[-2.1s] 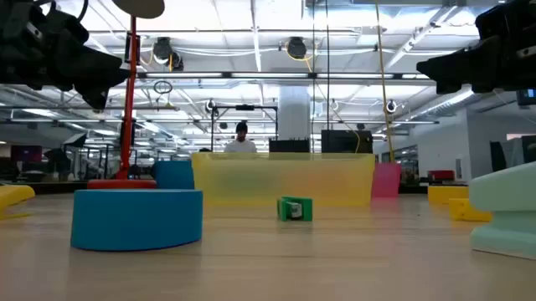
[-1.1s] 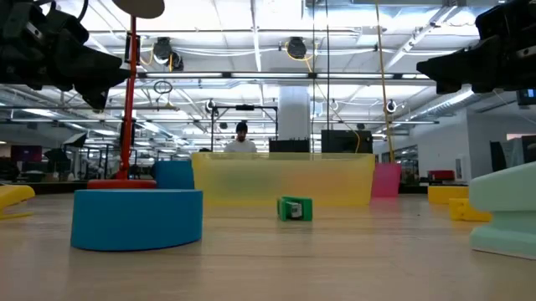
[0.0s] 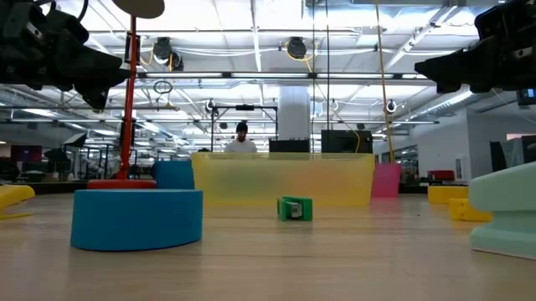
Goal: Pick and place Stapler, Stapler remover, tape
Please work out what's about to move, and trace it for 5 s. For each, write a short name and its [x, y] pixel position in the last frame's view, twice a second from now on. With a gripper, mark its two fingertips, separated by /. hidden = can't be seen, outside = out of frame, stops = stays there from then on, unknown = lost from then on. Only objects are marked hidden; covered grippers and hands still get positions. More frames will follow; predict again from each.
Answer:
robot's left gripper: [131, 73]/[122, 63] [131, 73]/[122, 63] [132, 73]/[125, 59] [131, 42]/[123, 24] stops
robot's right gripper: [421, 79]/[416, 81] [420, 63]/[416, 72] [416, 32]/[412, 42] [427, 19]/[422, 28] outside outside outside outside outside outside outside

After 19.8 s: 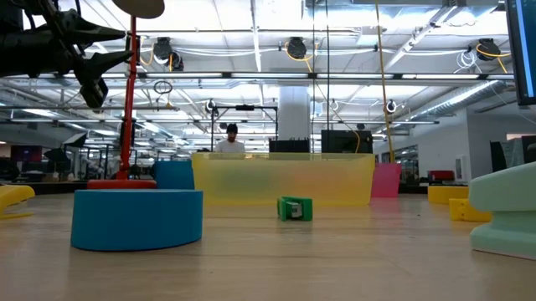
black stapler: hidden hidden hidden hidden [308, 21] [286, 48] [265, 75] [243, 102] [248, 107] [253, 113] [252, 113]
robot's left gripper: [133, 52]/[126, 35] [133, 52]/[126, 35] [133, 50]/[126, 34] [130, 28]/[121, 11] [134, 33]/[126, 16] [137, 44]/[133, 29] [136, 33]/[131, 18] [186, 31]/[187, 21] [234, 42]/[236, 39] [236, 65]/[238, 64] [232, 70]/[236, 67]
robot's right gripper: outside outside outside outside [305, 38]/[306, 41] [245, 54]/[250, 56] [242, 103]/[247, 102] [253, 115]/[256, 115] [264, 125]/[265, 125] stops

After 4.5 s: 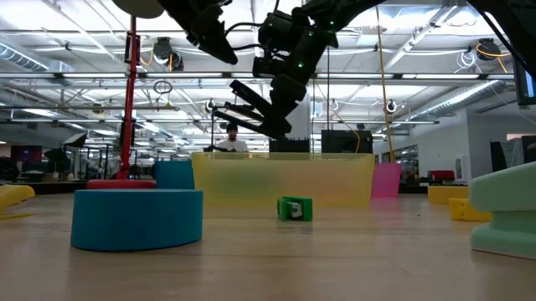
black stapler: [253, 113] [252, 113] [251, 113] [250, 112] [248, 111] [247, 110] [247, 111] [247, 111] [246, 111] [243, 110] [239, 110]
robot's left gripper: [236, 65]/[238, 64] [232, 70]/[236, 67] [243, 81]/[247, 80] [246, 84]/[249, 83] [248, 94]/[250, 93] [252, 91]/[253, 90] [249, 93]/[250, 92] [246, 96]/[248, 95] [249, 94]/[249, 93] [243, 94]/[244, 94] [237, 96]/[239, 96]
robot's right gripper: [269, 127]/[269, 127] [268, 127]/[268, 127] [266, 125]/[266, 125] [264, 125]/[264, 124] [263, 124]/[262, 123] [262, 123]/[261, 123] [262, 123]/[261, 123] [262, 123]/[261, 123] [261, 123]/[260, 122] [259, 121]/[259, 121] [276, 129]/[276, 126]

